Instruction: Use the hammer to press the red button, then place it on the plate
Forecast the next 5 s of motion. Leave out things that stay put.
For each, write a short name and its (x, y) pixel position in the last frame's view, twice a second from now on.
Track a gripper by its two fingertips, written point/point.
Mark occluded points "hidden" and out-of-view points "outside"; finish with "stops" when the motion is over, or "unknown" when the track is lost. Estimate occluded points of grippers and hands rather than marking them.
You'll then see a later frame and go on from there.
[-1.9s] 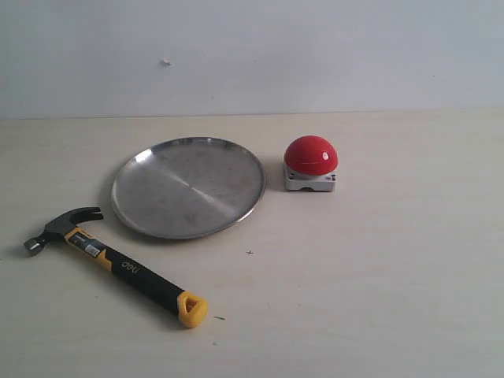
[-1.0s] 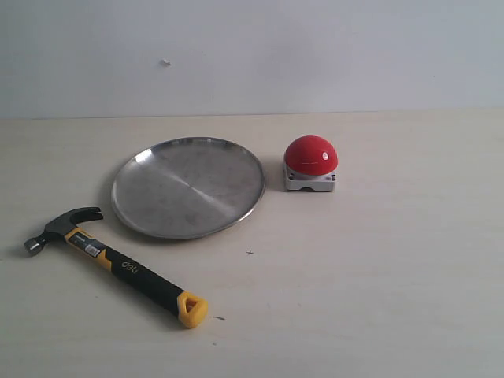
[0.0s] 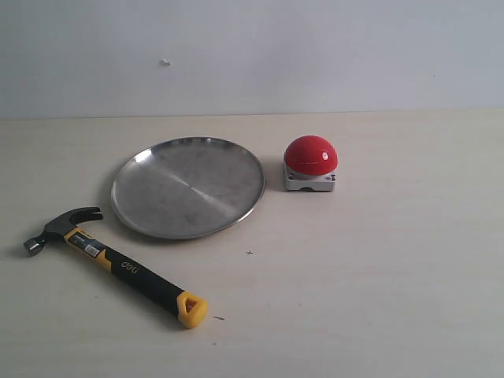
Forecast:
black and yellow claw hammer: (117, 265) (117, 265) (117, 265) (117, 265) (117, 265) (117, 265) (117, 265) (119, 246) (142, 212) (174, 211) (206, 210)
robot's left gripper: outside (1, 159)/(1, 159) (97, 216)/(93, 224) (111, 210)/(94, 242) (102, 226)/(83, 258) (112, 233)/(93, 265) (105, 242)/(85, 273) (92, 240)/(80, 258) (130, 204)/(117, 224) (115, 161)/(101, 181) (167, 137)/(151, 158)

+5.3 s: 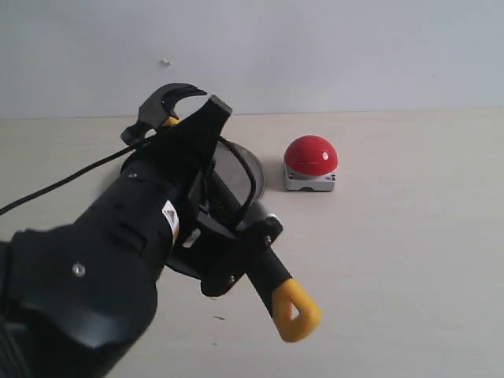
black and yellow claw hammer: (225, 209) (244, 236) (255, 253) (255, 253) (256, 254) (258, 256) (265, 263) (274, 252) (283, 243) (276, 235) (290, 233)
robot's left gripper: (197, 135)/(180, 158) (239, 179)/(221, 202) (235, 176)/(217, 198) (235, 176)/(217, 199) (235, 176)/(217, 199) (239, 180)/(221, 202) (247, 184)/(228, 206) (249, 162)/(230, 186) (249, 162)/(230, 186) (247, 161)/(228, 184) (221, 135)/(205, 178)
robot's right gripper: outside outside outside (470, 125)/(470, 125) (319, 219)/(333, 214) (278, 242)/(305, 236) (259, 252)/(285, 247) (262, 291)/(280, 283) (264, 289)/(278, 283) (263, 286)/(277, 281) (255, 260)/(271, 257)

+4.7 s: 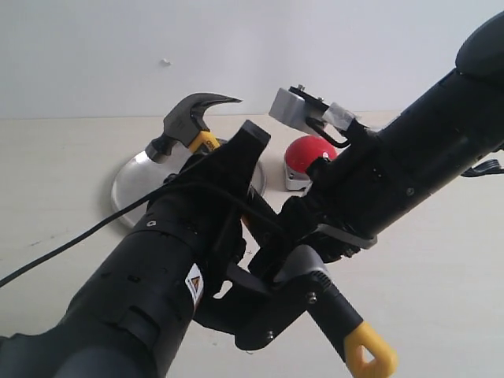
black and yellow claw hammer: (272, 232) (311, 214) (385, 116) (435, 63) (401, 108) (380, 159) (375, 183) (384, 149) (398, 80) (372, 128) (383, 131)
robot's left gripper: (238, 154)/(221, 179) (212, 85)/(198, 161) (57, 74)/(114, 122) (81, 174)/(82, 174) (59, 124)/(59, 124) (42, 175)/(42, 175) (45, 187)/(46, 187) stops
robot's right gripper: (257, 277)/(271, 272) (283, 260)/(298, 255) (346, 157)/(366, 151) (417, 24)/(443, 19) (372, 123)/(393, 116) (356, 175)/(375, 175) (352, 196)/(370, 195) (363, 114)/(383, 114) (355, 115)/(374, 113) (341, 172)/(359, 172) (365, 103)/(385, 103)

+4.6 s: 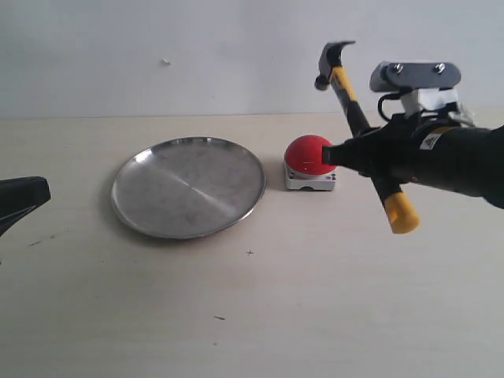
black and yellow claw hammer: (367, 138) (387, 129) (407, 120) (320, 118) (233, 117) (172, 110) (195, 136) (211, 142) (194, 148) (189, 164) (187, 171)
robot's right gripper: (345, 147)/(364, 146) (372, 92)/(394, 92) (370, 132)/(392, 133) (273, 130)/(294, 130) (201, 118)/(222, 120) (135, 112)/(155, 111) (186, 159)/(204, 158) (194, 175)/(212, 169) (175, 156)/(190, 162) (167, 167)/(178, 176) (169, 173)/(179, 182)

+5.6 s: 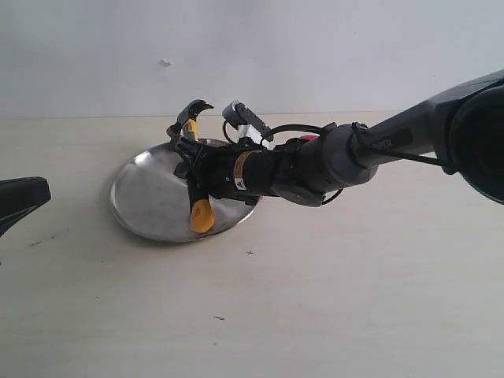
black and yellow claw hammer: (194, 165) (200, 177) (203, 188) (206, 198) stops
robot's right gripper: (176, 169)/(188, 177) (182, 181)/(195, 189) (189, 184)/(204, 192) (201, 186)/(222, 195) (202, 113)/(228, 120) (288, 125)/(288, 125) (329, 123)/(330, 123) (461, 48)/(462, 48) outside outside outside

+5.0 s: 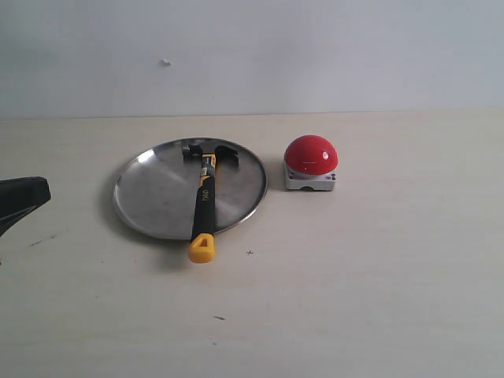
robot's left gripper: (45, 187)/(46, 187) (45, 187)/(46, 187) (45, 187)/(46, 187) (37, 176)/(38, 176) outside outside outside outside stops

